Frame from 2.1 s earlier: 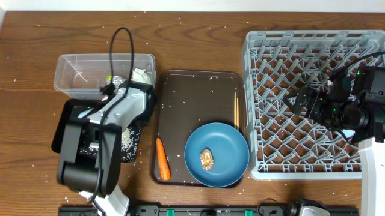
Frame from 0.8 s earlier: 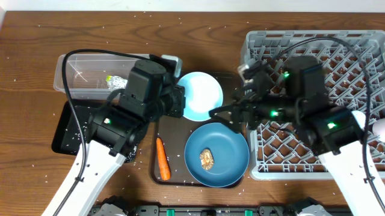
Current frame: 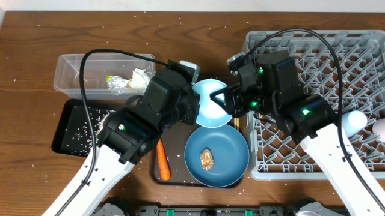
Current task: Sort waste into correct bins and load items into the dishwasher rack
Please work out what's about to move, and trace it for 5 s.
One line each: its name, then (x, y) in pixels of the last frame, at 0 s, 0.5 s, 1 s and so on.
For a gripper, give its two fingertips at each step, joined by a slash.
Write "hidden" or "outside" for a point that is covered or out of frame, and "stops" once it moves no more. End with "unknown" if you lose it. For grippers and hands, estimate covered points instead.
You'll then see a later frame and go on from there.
light blue bowl: (211, 103) (213, 106) (258, 94) (296, 83) hidden hidden hidden hidden (302, 77) stops
robot's left gripper: (184, 103)/(184, 103) (179, 99)/(189, 102) (173, 96)/(190, 101) (172, 97)/(188, 102) (171, 98)/(187, 103) (171, 99)/(187, 104) (170, 100)/(186, 105) (170, 100)/(186, 105) (167, 102)/(183, 107) (138, 116)/(155, 120) (143, 165)/(158, 166)
robot's right gripper: (213, 95)/(220, 92) (215, 98)/(220, 95) (255, 93)/(262, 92) (341, 74)/(349, 76) (361, 63)/(368, 65) (330, 62)/(336, 61) (319, 64)/(327, 62) (293, 72)/(312, 61) (276, 75)/(296, 64) (241, 78)/(267, 75) (231, 90)/(253, 90)

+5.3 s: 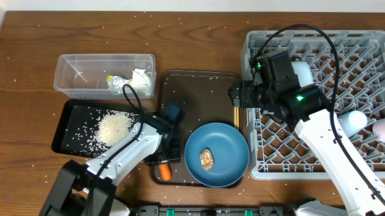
carrot: (163, 159) (149, 154) (122, 143) (108, 138) (107, 142) stops
blue plate: (217, 155) (217, 155) (217, 155) (217, 155) (217, 155) (217, 155) (215, 154) (206, 157) (168, 148) (109, 129) (83, 120)
brown food scrap: (206, 159) (206, 159) (206, 159) (206, 159) (206, 159) (206, 159) (205, 159) (196, 161) (166, 151) (121, 130) hidden
robot's left gripper: (145, 175)/(159, 176) (146, 181)/(151, 181) (125, 155)/(130, 153) (104, 163)/(115, 152) (107, 152)/(124, 143) (154, 149)/(170, 155) (163, 157)/(173, 164) (170, 159)/(170, 160) (138, 138)/(139, 138) (69, 138)/(70, 138) (46, 132)/(47, 132)
robot's right gripper: (231, 91)/(254, 92) (232, 94)/(254, 95) (232, 95)/(254, 95) (232, 97)/(255, 98) (234, 97)/(259, 100) (253, 88)/(277, 98) (252, 89)/(276, 100) (252, 91)/(276, 101) (252, 92)/(276, 102) (252, 91)/(276, 101) (251, 89)/(276, 98)

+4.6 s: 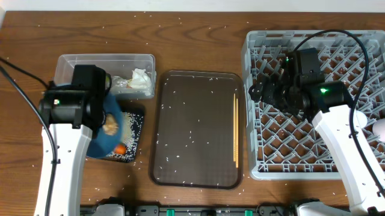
blue plate: (93, 124) (80, 118) (68, 113) (72, 108) (83, 115) (124, 109) (172, 99) (221, 86) (270, 71) (319, 57) (355, 43)
brown food scrap: (109, 124) hidden hidden hidden (120, 121) hidden hidden hidden hidden hidden hidden
robot's left gripper: (56, 138)/(56, 138) (49, 129)/(49, 129) (48, 122)/(49, 122) (58, 114)/(58, 114) (64, 114)/(64, 114) (95, 109)/(96, 108) (134, 101)/(135, 101) (143, 98)/(145, 99) (136, 95)/(159, 99) stops
robot's right gripper: (252, 90)/(276, 100) (251, 89)/(276, 98) (250, 88)/(274, 98) (247, 90)/(271, 99) (247, 90)/(271, 99) (230, 84)/(248, 84) (202, 96)/(213, 88) (204, 92)/(206, 91) (230, 91)/(233, 90) (349, 68)/(353, 69) (370, 57)/(374, 58)

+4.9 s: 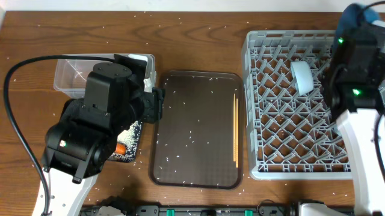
blue plate: (356, 40) (350, 58) (340, 55) (335, 55) (330, 54) (321, 56) (310, 59) (315, 56) (325, 55) stops
robot's left gripper: (135, 95)/(157, 100) (134, 96)/(157, 101) (134, 97)/(157, 101) (134, 97)/(157, 102) (134, 97)/(157, 102) (134, 98)/(157, 102) (134, 98)/(157, 103) (134, 99)/(157, 104) (134, 99)/(157, 104) (134, 99)/(157, 104) (141, 101)/(164, 106)
robot's right gripper: (376, 55)/(381, 56) (356, 64)/(360, 64) (340, 69)/(360, 69) (342, 69)/(359, 68) (332, 68)/(352, 65) (309, 68)/(329, 62) (304, 67)/(324, 61) (317, 73)/(337, 70) (324, 73)/(347, 73) (325, 70)/(350, 71) (290, 79)/(311, 81)

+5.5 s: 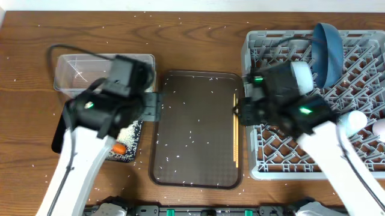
wooden chopstick: (234, 127) (235, 127) (235, 127) (236, 127) (224, 125) (225, 123) (225, 120) (255, 94) (260, 102) (258, 109) (258, 109)
robot's left gripper: (124, 113)/(146, 117) (77, 133)/(114, 126) stops
robot's right gripper: (234, 111)/(247, 109) (224, 127)/(233, 127) (224, 130)/(232, 130) (225, 128)/(235, 128) (225, 126)/(236, 126) (222, 128)/(229, 127) (226, 127)/(226, 127) (258, 93)/(258, 93) (254, 101)/(267, 101) (221, 116)/(234, 114) (225, 130)/(236, 129)

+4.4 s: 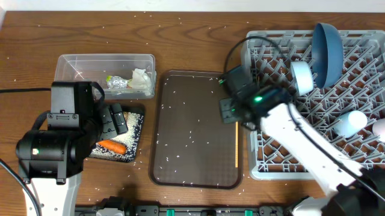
wooden chopstick: (237, 133) (237, 133) (237, 133) (234, 133) (227, 133) (228, 128) (271, 90) (260, 99) (261, 105) stops
robot's right gripper: (225, 111)/(237, 109) (224, 129)/(236, 128) (225, 130)/(233, 129) (224, 129)/(235, 128) (224, 131)/(229, 130) (226, 127)/(226, 127) (272, 88)/(272, 88) (259, 93)/(267, 93) (245, 107)/(276, 105) (267, 123)/(303, 111) (280, 124)/(318, 116)

